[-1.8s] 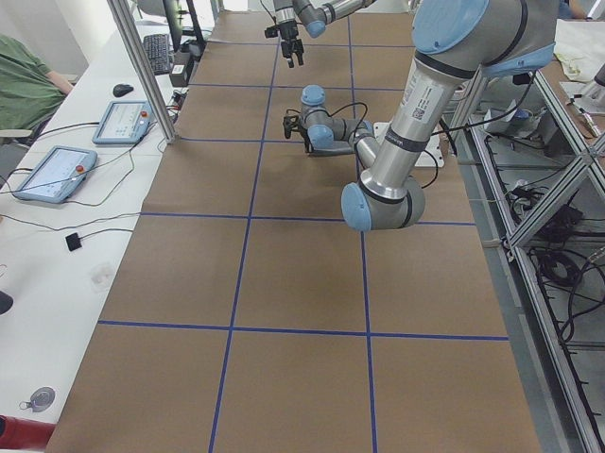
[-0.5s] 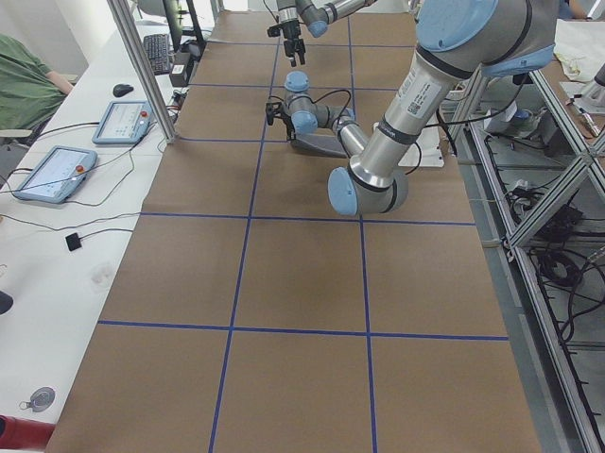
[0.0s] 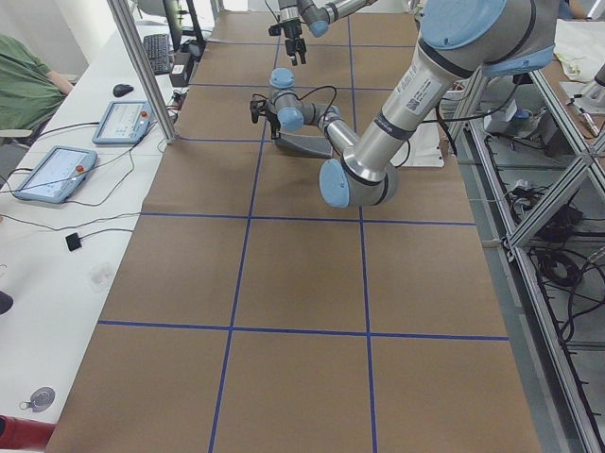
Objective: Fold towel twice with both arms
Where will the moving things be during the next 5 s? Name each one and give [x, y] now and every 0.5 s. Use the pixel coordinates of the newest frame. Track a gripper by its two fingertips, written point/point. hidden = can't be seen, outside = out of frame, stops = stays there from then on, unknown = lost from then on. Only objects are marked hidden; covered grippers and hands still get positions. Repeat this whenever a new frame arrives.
grey towel: [304, 145] [298, 146] [292, 146] stops
robot's left gripper: [273, 139]/[273, 139] [264, 141]/[263, 141] [262, 144]/[260, 132] [271, 146]/[269, 127] [291, 150]/[284, 132] [306, 156]/[299, 140] [313, 158]/[306, 142] [318, 158]/[312, 142] [318, 159]/[312, 145] stops

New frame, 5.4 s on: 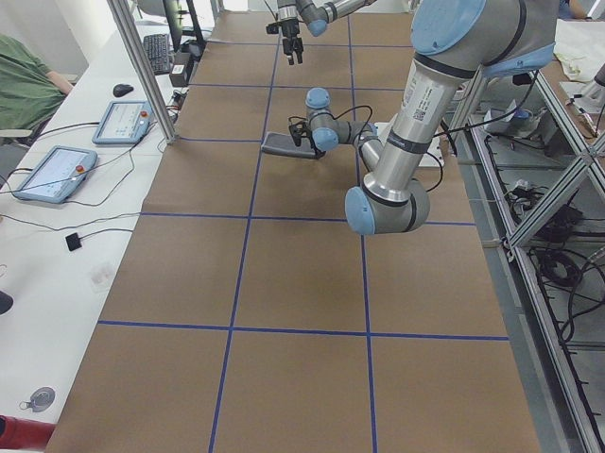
grey towel: [291, 146] [291, 146] [291, 146] [292, 146] [293, 145] [294, 144] [289, 144] [286, 144] [282, 144] stops
robot's left gripper: [317, 158]/[313, 148] [318, 158]/[314, 149] [318, 157]/[315, 149] [320, 157]/[317, 150] [319, 152]/[319, 152] [322, 141]/[322, 141] [313, 136]/[312, 136] [295, 133]/[295, 133] [281, 134]/[281, 134] [272, 140]/[272, 139] [269, 142]/[269, 141]

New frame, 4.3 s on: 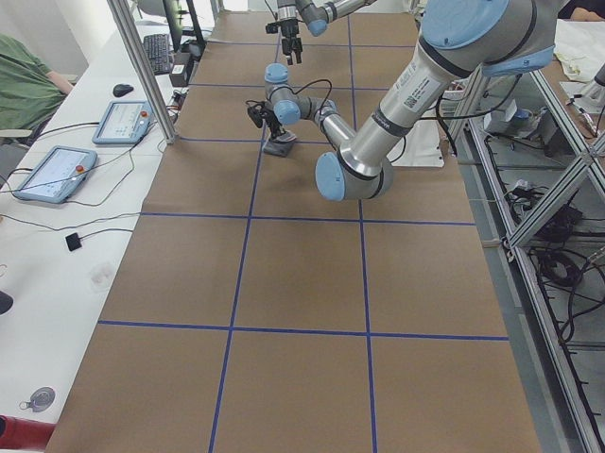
robot's left gripper: [274, 138]/[274, 138] [269, 141]/[269, 141] [269, 142]/[269, 142] [269, 143]/[268, 142] [271, 147]/[261, 134] [274, 150]/[263, 135] [279, 151]/[269, 136] [280, 149]/[270, 134] [277, 145]/[267, 130] [273, 141]/[264, 125] [268, 135]/[259, 119]

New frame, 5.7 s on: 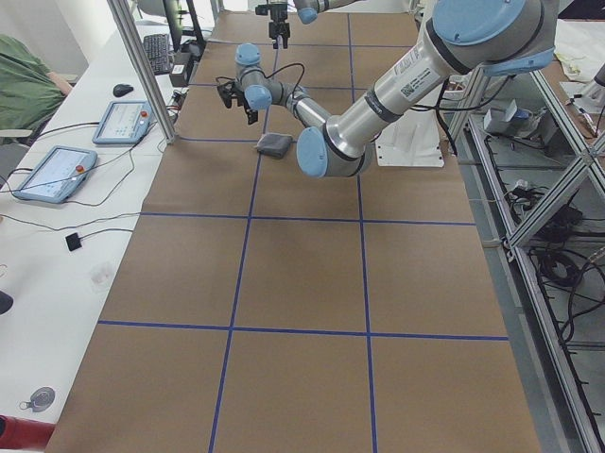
robot's left gripper: [250, 124]/[240, 107] [241, 124]/[237, 106] [229, 155]/[231, 137] [217, 190]/[226, 172] [216, 255]/[234, 232] [215, 309]/[231, 281] [233, 329]/[244, 295] [261, 305]/[267, 271] [266, 315]/[270, 282] [267, 335]/[270, 301] [263, 335]/[267, 301]
robot's right gripper: [277, 51]/[286, 51] [270, 42]/[277, 40] [271, 29]/[272, 20] [278, 19]/[279, 11] [287, 16]/[288, 9] [290, 12]/[292, 6] [297, 9]/[299, 3] stops

